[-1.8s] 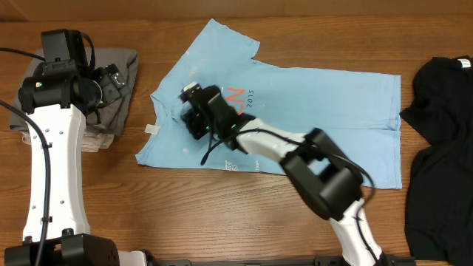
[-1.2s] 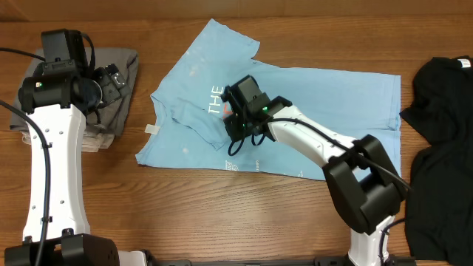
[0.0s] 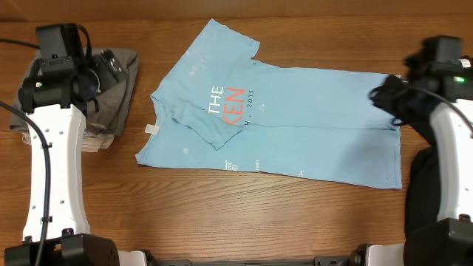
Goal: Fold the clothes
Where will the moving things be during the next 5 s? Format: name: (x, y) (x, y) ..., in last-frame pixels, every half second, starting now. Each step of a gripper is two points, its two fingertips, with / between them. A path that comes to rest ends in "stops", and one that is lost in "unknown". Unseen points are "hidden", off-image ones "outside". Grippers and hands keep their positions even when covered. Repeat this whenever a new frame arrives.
robot's left gripper: (78, 88)/(114, 66) (91, 68)/(127, 50) (188, 20)/(225, 23) (207, 28)/(237, 35) (194, 24)/(223, 33) (198, 25)/(224, 34) (201, 32)/(223, 41) (210, 39)/(217, 41) (210, 39)/(216, 41) (212, 40)/(215, 41) (210, 45)/(210, 45)
robot's right gripper: (375, 99)/(389, 107) (393, 103)/(409, 113) (407, 67)/(424, 76) (392, 57)/(408, 63) (385, 74)/(401, 79) (389, 76)/(405, 80) (388, 77)/(404, 81) (388, 77)/(404, 81) (388, 78)/(404, 81) (387, 81)/(398, 83) (391, 81)/(391, 81)

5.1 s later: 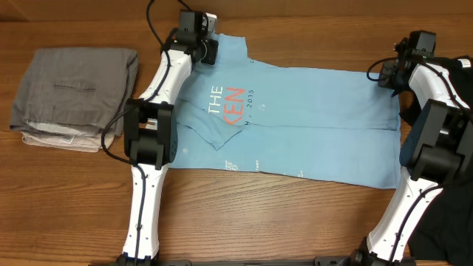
light blue printed T-shirt: (271, 117) (272, 119) (273, 121) (275, 123) (274, 133) (271, 139) (268, 144) stops
robot's left gripper: (208, 48)/(209, 48) (201, 57)/(201, 57) (198, 48)/(198, 48) (195, 63)/(195, 63) (187, 81)/(187, 81) (182, 99)/(182, 99) (183, 118)/(183, 118) (180, 144)/(180, 144) (169, 150)/(187, 149) (201, 102)/(201, 102) (215, 113)/(215, 113)
robot's right gripper: (389, 81)/(390, 81) (387, 85)/(387, 85) (384, 91)/(384, 91) (395, 79)/(395, 79) (404, 109)/(404, 109) (405, 127)/(405, 127) (401, 166)/(401, 166) (395, 185)/(395, 185) (392, 176)/(407, 185) (355, 122)/(355, 122) (276, 134)/(276, 134)

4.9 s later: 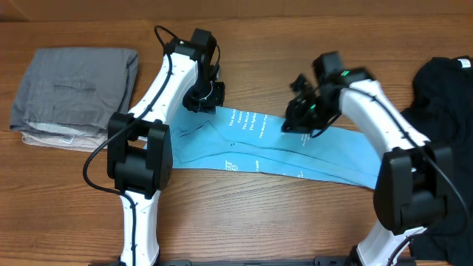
robot's left gripper: (215, 111)/(215, 111) (215, 117)/(215, 117) (215, 116)/(215, 116) (215, 118)/(215, 118) (215, 117)/(215, 117) (214, 113)/(214, 113) (167, 72)/(189, 68) (130, 79)/(168, 67) stops
robot's right gripper: (283, 130)/(283, 130) (262, 143)/(262, 143) (269, 169)/(269, 169) (288, 167)/(288, 167) (321, 160)/(321, 160) (349, 182)/(349, 182) (378, 155)/(396, 168) (376, 155)/(399, 168) (375, 158)/(399, 172) (379, 155)/(400, 167) (386, 157)/(404, 168)

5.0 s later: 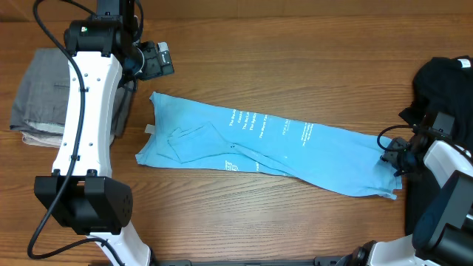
light blue printed T-shirt: (268, 146) (271, 147) (276, 140) (259, 138) (246, 139) (240, 140) stops
robot's right gripper: (386, 157)/(404, 168) (391, 161)/(392, 161) (407, 128)/(408, 128) (341, 108)/(342, 109) (283, 111)/(284, 111) (249, 107)/(266, 114) (296, 117)/(299, 119) (287, 138)/(289, 139) (251, 153)/(256, 154) (243, 140)/(252, 143) (252, 125)/(257, 125)

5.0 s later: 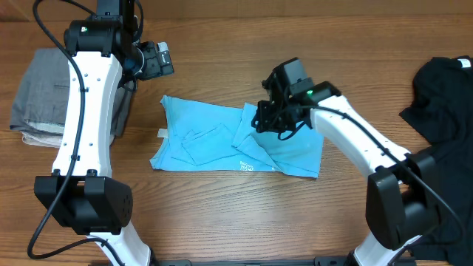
light blue printed T-shirt: (239, 140) (239, 140) (239, 140) (239, 140) (239, 140) (239, 140) (247, 141) (265, 143) (296, 141) (285, 139) (270, 140)
robot's right gripper: (252, 125)/(257, 125) (247, 139)/(256, 140) (242, 156)/(251, 156) (248, 159)/(258, 160) (294, 140)/(308, 142) (312, 141)/(330, 146) (307, 143)/(324, 148) (336, 150)/(336, 150) (382, 122)/(382, 122) (308, 106)/(309, 106) (261, 110)/(262, 110)

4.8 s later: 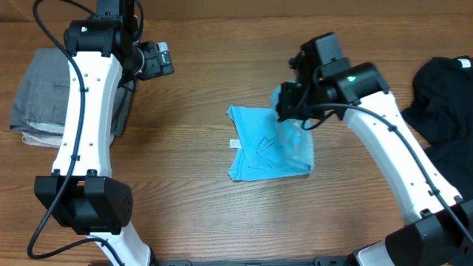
light blue printed T-shirt: (271, 140) (268, 141) (264, 142) (260, 143) stops
robot's left gripper: (130, 79)/(168, 67) (130, 79)/(168, 67) (130, 79)/(168, 67) (130, 79)/(168, 67) (130, 79)/(168, 67) (130, 79)/(168, 67) (130, 79)/(168, 67) (130, 79)/(168, 67) (130, 79)/(168, 67) (164, 77)/(200, 67) (241, 139)/(278, 132)
robot's right gripper: (279, 109)/(279, 109) (235, 117)/(249, 118) (261, 126)/(261, 126) (252, 148)/(252, 148) (250, 162)/(250, 162) (251, 117)/(251, 117) (254, 113)/(256, 114) (288, 75)/(301, 81) (350, 73)/(369, 95) stops

